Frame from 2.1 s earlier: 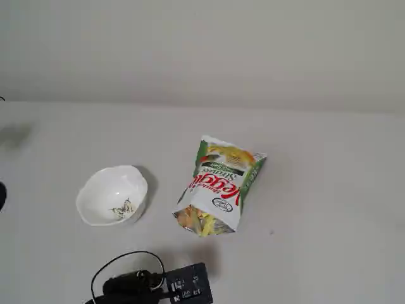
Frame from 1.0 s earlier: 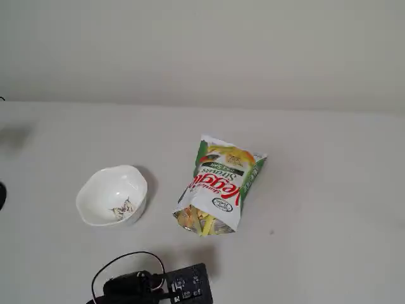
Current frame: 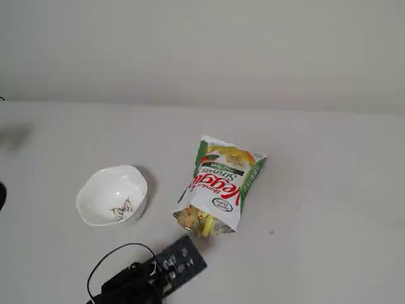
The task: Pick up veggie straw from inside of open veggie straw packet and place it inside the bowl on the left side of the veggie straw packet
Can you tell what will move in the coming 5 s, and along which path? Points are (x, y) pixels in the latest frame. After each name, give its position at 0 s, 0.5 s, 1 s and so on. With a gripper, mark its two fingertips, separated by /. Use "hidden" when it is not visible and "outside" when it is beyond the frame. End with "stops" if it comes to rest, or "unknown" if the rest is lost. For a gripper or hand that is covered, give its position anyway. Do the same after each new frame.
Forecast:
yellow veggie straw: (209, 222) (209, 222) (209, 222) (209, 222) hidden hidden hidden (183, 233) (132, 224) (113, 203) (124, 210)
black robot gripper: (142, 280)/(149, 279) (167, 256)/(174, 257) (187, 238)/(197, 242) (196, 229)/(209, 234) (199, 227)/(210, 232) (201, 228)/(210, 232) (202, 229)/(208, 233) (173, 238)/(180, 243) (123, 230)/(129, 234) (102, 205)/(110, 211) (103, 206)/(116, 215)

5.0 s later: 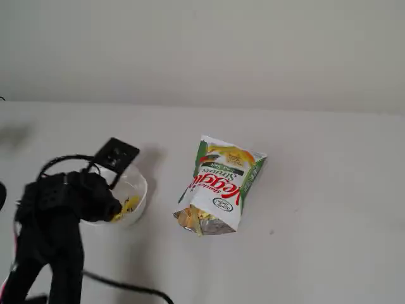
black robot gripper: (103, 206)/(116, 215) (92, 232)/(105, 239) (134, 282)/(144, 284) (151, 293)/(160, 294) (156, 297)/(165, 298) stops

